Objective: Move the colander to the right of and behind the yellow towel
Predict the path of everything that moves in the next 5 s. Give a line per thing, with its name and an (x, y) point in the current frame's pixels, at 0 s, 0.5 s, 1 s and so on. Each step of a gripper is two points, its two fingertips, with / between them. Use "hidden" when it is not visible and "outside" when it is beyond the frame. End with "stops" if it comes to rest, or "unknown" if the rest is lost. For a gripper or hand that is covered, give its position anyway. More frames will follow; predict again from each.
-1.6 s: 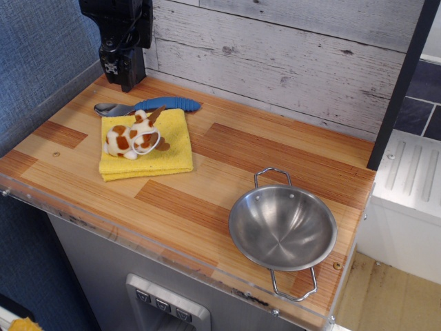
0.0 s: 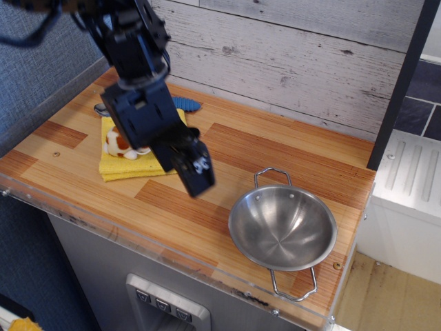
steel colander bowl: (283, 229) (288, 232) (294, 236) (292, 242) (283, 245) (273, 207) (274, 165) (276, 132) (269, 132) (265, 133) (264, 134)
black robot gripper: (202, 192)/(174, 169) (240, 219)/(208, 197) (279, 246)/(243, 225) (266, 238)/(246, 225) (251, 228)/(243, 222) (241, 191)/(232, 186) (243, 156)/(235, 152) (247, 131)/(239, 128) (239, 133)/(231, 130) (236, 137)/(228, 134) (238, 139)/(225, 139)

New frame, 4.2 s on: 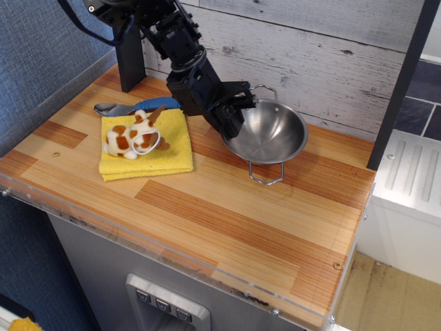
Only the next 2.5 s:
black robot gripper: (235, 134)/(227, 132) (236, 139)/(229, 136) (239, 138)/(220, 141) (234, 118)/(208, 117) (228, 99)/(195, 93) (224, 83)/(185, 74)

